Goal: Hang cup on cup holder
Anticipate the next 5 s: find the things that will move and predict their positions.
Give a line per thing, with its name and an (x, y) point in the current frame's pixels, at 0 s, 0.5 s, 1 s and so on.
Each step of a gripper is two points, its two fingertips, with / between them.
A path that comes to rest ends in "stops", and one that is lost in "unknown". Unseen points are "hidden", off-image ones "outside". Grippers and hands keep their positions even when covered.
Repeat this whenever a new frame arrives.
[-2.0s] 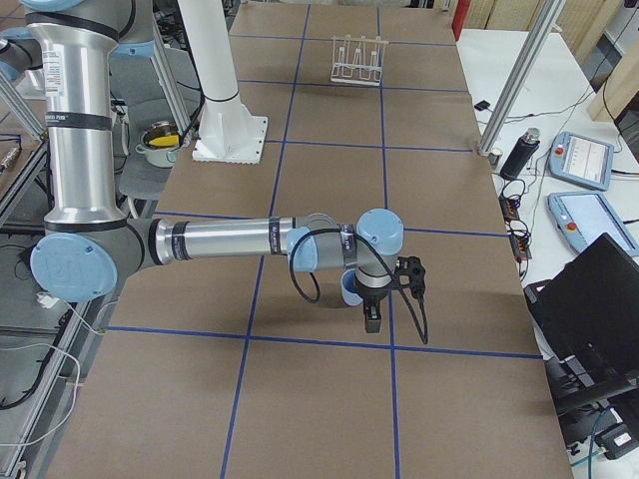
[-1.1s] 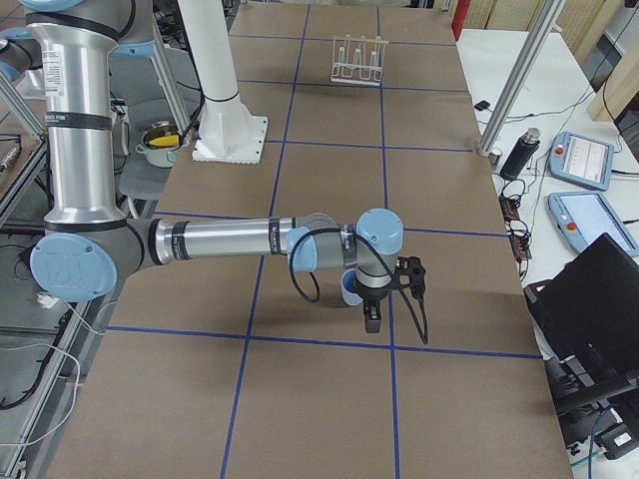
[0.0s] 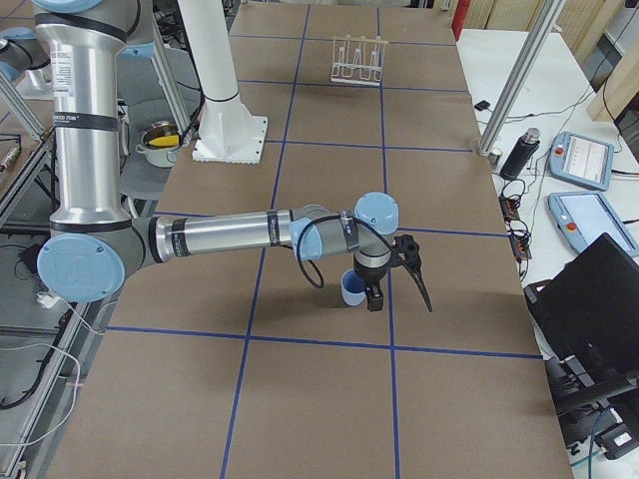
light blue cup: (352, 288) (352, 288) (352, 288) (354, 282) (363, 249) (372, 216) hidden hidden hidden (324, 53) (311, 38)
robot's left gripper: outside outside outside outside outside outside outside (369, 1)/(369, 3) (367, 7)/(367, 2) (358, 9)/outside (349, 11)/outside
robot's right gripper: (363, 276)/(371, 307) (360, 280)/(368, 309) (358, 283)/(366, 312) (355, 287)/(363, 313) (359, 289)/(361, 293) (372, 240)/(372, 242) (386, 159)/(386, 160) (371, 110)/(372, 111) (350, 86)/(350, 87) (324, 64)/(325, 66) (312, 53)/(313, 54)

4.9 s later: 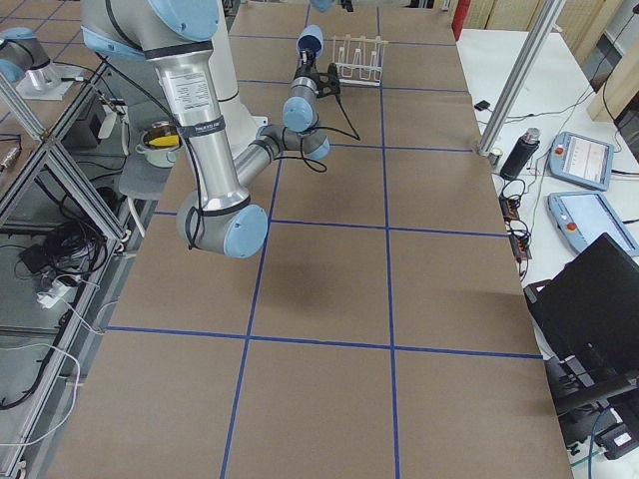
robot's left gripper: (349, 11)/outside (337, 20)/outside (325, 29)/(333, 2) (316, 32)/(324, 6) (307, 37)/(315, 11) (304, 39)/(312, 14) (304, 39)/(312, 16) (304, 39)/(311, 18) (303, 37)/(310, 18) (303, 38)/(310, 19) (313, 41)/(319, 24)
robot's right gripper: (313, 54)/(313, 55) (314, 44)/(314, 46) (315, 40)/(315, 42) (315, 44)/(316, 45) (314, 45)/(314, 46) (312, 46)/(312, 47) (309, 46)/(310, 48) (308, 46)/(309, 47) (309, 43)/(310, 49) (311, 44)/(317, 69) (354, 80)/(361, 109)

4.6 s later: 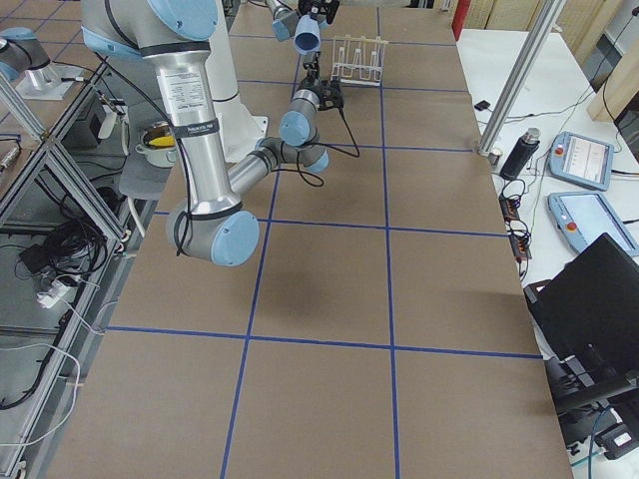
light blue cup: (308, 34) (326, 34) (345, 34) (364, 34) (370, 33) (374, 32) (378, 34) (382, 36) (383, 38) (381, 41) (378, 44)
robot's left gripper: (304, 39)/(311, 20) (319, 43)/(324, 26) (342, 43)/(345, 31) (361, 31)/(364, 26) (370, 25)/(371, 26) (373, 21)/(373, 27) (380, 24)/(380, 31) (384, 27)/(385, 34) (383, 28)/(383, 36) (381, 29)/(382, 37) (378, 34)/(379, 42)
robot's right gripper: (319, 52)/(325, 79) (371, 91)/(378, 120) (425, 134)/(434, 162) (441, 184)/(456, 205) (426, 219)/(443, 240) (405, 237)/(421, 260) (399, 241)/(414, 265) (399, 240)/(415, 264) stops

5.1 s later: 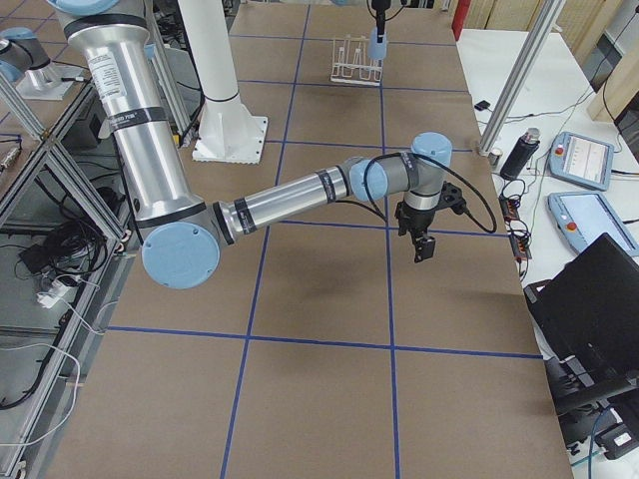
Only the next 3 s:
light blue cup: (377, 44) (375, 54) (372, 63) stops
robot's left gripper: (378, 35)/(378, 43) (375, 40)/(375, 48) (374, 35)/(373, 46) (376, 21)/(374, 32) outside/(377, 2) outside outside
robot's right gripper: (402, 236)/(417, 260) (402, 236)/(417, 260) (399, 237)/(414, 262) (392, 249)/(406, 275) (386, 266)/(395, 295) (374, 287)/(378, 320) (362, 295)/(364, 330)

